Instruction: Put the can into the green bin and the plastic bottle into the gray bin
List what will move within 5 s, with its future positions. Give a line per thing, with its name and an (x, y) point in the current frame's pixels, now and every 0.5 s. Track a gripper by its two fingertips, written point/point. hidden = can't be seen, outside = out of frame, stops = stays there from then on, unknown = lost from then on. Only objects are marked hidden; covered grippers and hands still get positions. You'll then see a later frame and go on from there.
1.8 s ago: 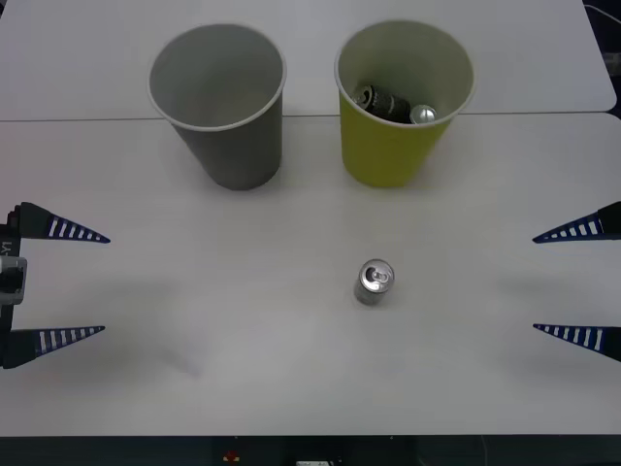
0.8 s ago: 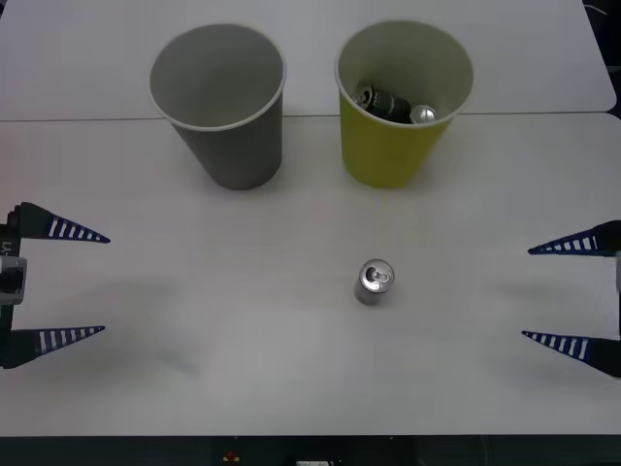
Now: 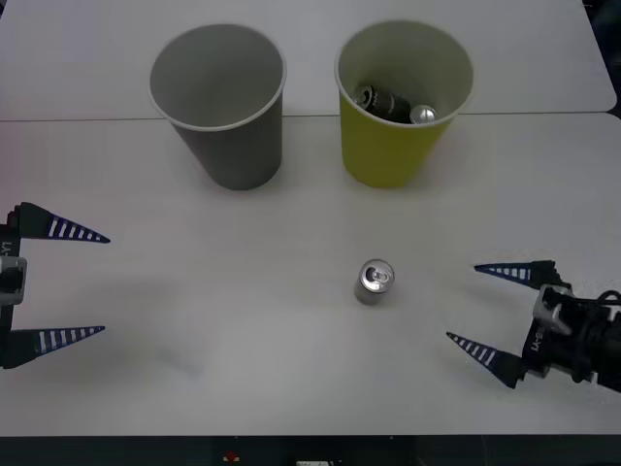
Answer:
black Pepsi can: (374, 282) (374, 282) (374, 282) (374, 282) (374, 282) (378, 271) (377, 267) (389, 266) (412, 260) (446, 246) (480, 210)
robot's right gripper: (451, 332)/(476, 270) (412, 320)/(446, 267) (376, 308)/(412, 262) (352, 296)/(388, 253) (344, 290)/(379, 249) (358, 271)/(365, 262) (362, 265)/(365, 261) (371, 265)/(373, 262) (390, 259)/(393, 256) (423, 245)/(426, 242) (456, 209)/(459, 206)

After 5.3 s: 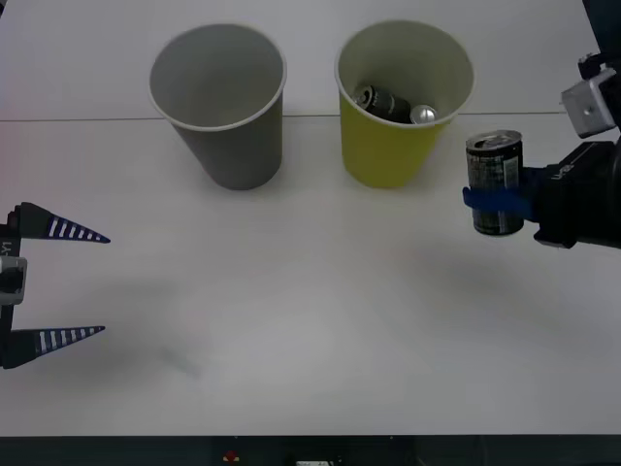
black Pepsi can: (496, 183) (482, 129) (468, 76) (444, 54) (419, 67) (398, 89) (390, 106) stops
robot's right gripper: (470, 180)/(474, 177) (484, 107)/(488, 104) (457, 66)/(462, 64) (423, 58)/(427, 56) (410, 68)/(423, 59) (393, 78)/(440, 38) (410, 72)/(456, 24) (447, 138)/(483, 75) (467, 220)/(491, 145) (472, 263)/(495, 184) (476, 293)/(497, 214)

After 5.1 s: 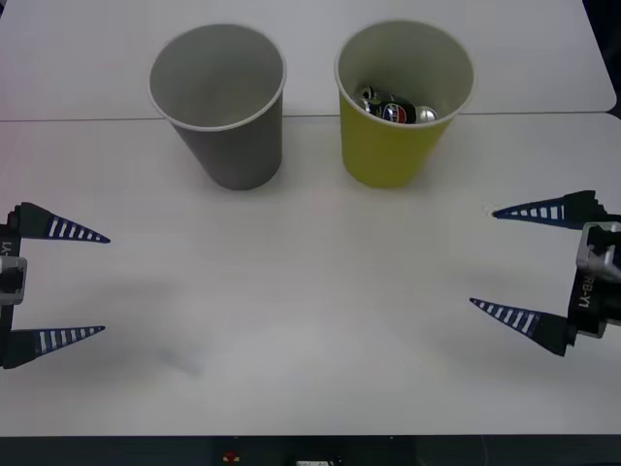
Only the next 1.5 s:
robot's right gripper: (476, 297)/(496, 218) (468, 311)/(487, 236) (475, 312)/(490, 235) (487, 314)/(497, 237)

